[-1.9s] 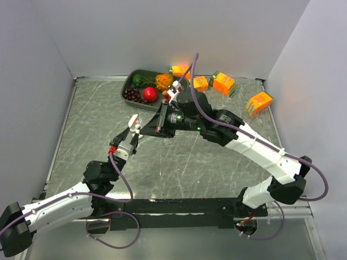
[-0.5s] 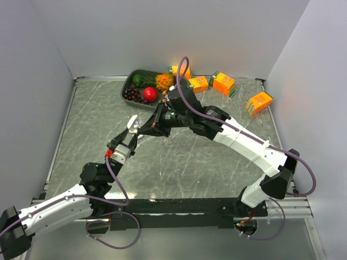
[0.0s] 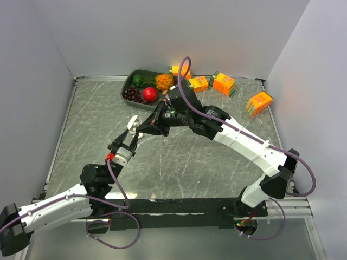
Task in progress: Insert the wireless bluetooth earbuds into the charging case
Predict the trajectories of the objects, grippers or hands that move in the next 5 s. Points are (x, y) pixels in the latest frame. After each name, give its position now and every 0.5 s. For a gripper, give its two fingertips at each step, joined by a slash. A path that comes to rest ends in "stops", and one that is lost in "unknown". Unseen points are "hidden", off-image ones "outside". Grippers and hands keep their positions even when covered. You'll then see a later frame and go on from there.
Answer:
white charging case: (133, 124) (133, 123) (133, 123) (133, 123) (132, 121) (136, 124) (149, 140) (156, 150) (162, 154) (163, 157) (162, 159)
white earbud: (134, 130) (133, 130) (133, 129) (133, 128) (132, 126) (134, 127) (145, 143) (152, 152) (158, 156) (158, 157) (158, 159)
robot's left gripper: (135, 123)/(140, 127) (134, 122)/(140, 125) (134, 122)/(140, 125) (134, 122)/(139, 124) (132, 121)/(138, 123) (138, 123)/(143, 126) (154, 140)/(156, 145) (160, 154)/(161, 160) (166, 157)/(166, 162) (166, 159)/(166, 164) (166, 161)/(166, 166)
robot's right gripper: (137, 129)/(137, 129) (136, 129)/(136, 129) (135, 128)/(137, 129) (135, 125)/(139, 130) (141, 127)/(147, 132) (169, 116)/(178, 117) (177, 123)/(187, 117) (185, 128)/(192, 114) (164, 153)/(166, 145) (162, 159)/(163, 152) (159, 164)/(159, 158)

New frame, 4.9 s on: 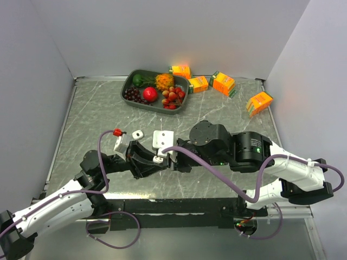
white charging case: (162, 159) (161, 159) (160, 159) (159, 159) (159, 159) (160, 160) (159, 158) (155, 160) (154, 161) (155, 161) (158, 164)
white earbud: (158, 159) hidden hidden hidden hidden (155, 160) (154, 159) (151, 161) (150, 162) (150, 162) (153, 165)
robot's left gripper: (166, 161)/(166, 166) (166, 161)/(166, 167) (166, 162)/(166, 168) (166, 162)/(166, 168) (166, 162)/(166, 168) (165, 162)/(165, 168) (164, 159)/(163, 165) (161, 162)/(161, 168) (159, 160)/(159, 167) (160, 161)/(160, 167) (163, 165)/(162, 172)
robot's right gripper: (160, 164)/(160, 157) (158, 165)/(158, 160) (159, 163)/(159, 158) (159, 162)/(159, 159) (159, 161)/(159, 160) (159, 160)/(159, 160) (158, 161)/(158, 161) (159, 163)/(159, 163) (154, 167)/(154, 167) (153, 164)/(153, 164) (152, 164)/(152, 164)

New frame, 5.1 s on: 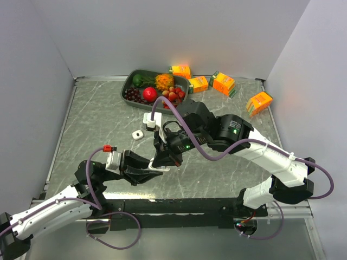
robot's right gripper: (152, 164)/(152, 164) (153, 166)/(153, 166) (154, 166)/(154, 166) (155, 167)/(156, 161) (156, 166)/(157, 160) (157, 161)/(157, 161) (157, 163)/(157, 163) (157, 163)/(157, 163) (157, 162)/(158, 157) (156, 159)/(156, 159) (157, 159)/(157, 159)

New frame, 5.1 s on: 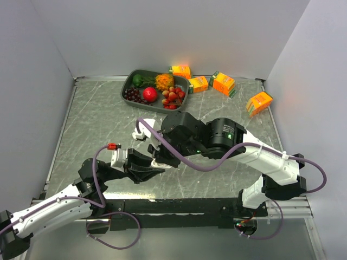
robot's right gripper: (157, 160)/(157, 159) (155, 159)/(155, 159) (154, 162)/(156, 157) (154, 161)/(156, 153) (166, 154)/(167, 151) (165, 160)/(165, 158) (164, 160)/(164, 160) (162, 164)/(164, 158) (163, 165)/(165, 158) (165, 164)/(168, 156) (165, 163)/(167, 158)

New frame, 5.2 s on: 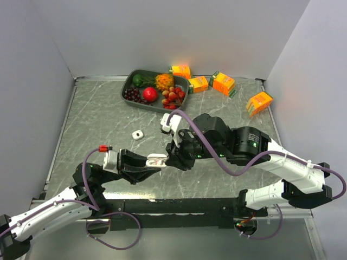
white charging case: (156, 160) (157, 160) (157, 161) (157, 161) (157, 162) (157, 157) (156, 153) stops
white earbud: (152, 162) (152, 162) (152, 162) hidden hidden hidden hidden hidden hidden (152, 155) (150, 156)
robot's left gripper: (160, 161)/(161, 168) (160, 161)/(161, 168) (160, 161)/(161, 168) (161, 161)/(161, 167) (161, 159)/(162, 165) (160, 155)/(161, 160) (161, 152)/(162, 158) (161, 152)/(162, 158) (161, 153)/(162, 159) (160, 154)/(161, 160) (159, 155)/(160, 161)
robot's right gripper: (165, 163)/(167, 157) (162, 146)/(165, 140) (155, 147)/(156, 145) (154, 155)/(155, 153) (154, 157)/(154, 156) (158, 152)/(164, 142) (167, 144)/(174, 135) (157, 160)/(165, 146) (159, 155)/(169, 142) (160, 151)/(170, 138) (166, 149)/(172, 138)

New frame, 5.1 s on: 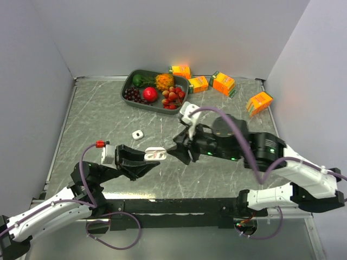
white charging case: (155, 154) (157, 161) (157, 165) (157, 165) (157, 162) stops
white earbud: (150, 157) (151, 162) (152, 166) (152, 166) (153, 163) stops
robot's left gripper: (159, 155)/(159, 161) (161, 164)/(161, 170) (162, 166)/(161, 173) (162, 166)/(161, 173) (162, 164)/(162, 170) stops
robot's right gripper: (167, 150)/(173, 139) (165, 171)/(165, 167) (165, 171)/(166, 167) (163, 168)/(164, 163) (164, 166)/(166, 158) (164, 166)/(167, 158) (164, 167)/(166, 160) (164, 167)/(165, 161) (164, 165)/(165, 163) (164, 166)/(165, 164) (164, 171)/(166, 161)

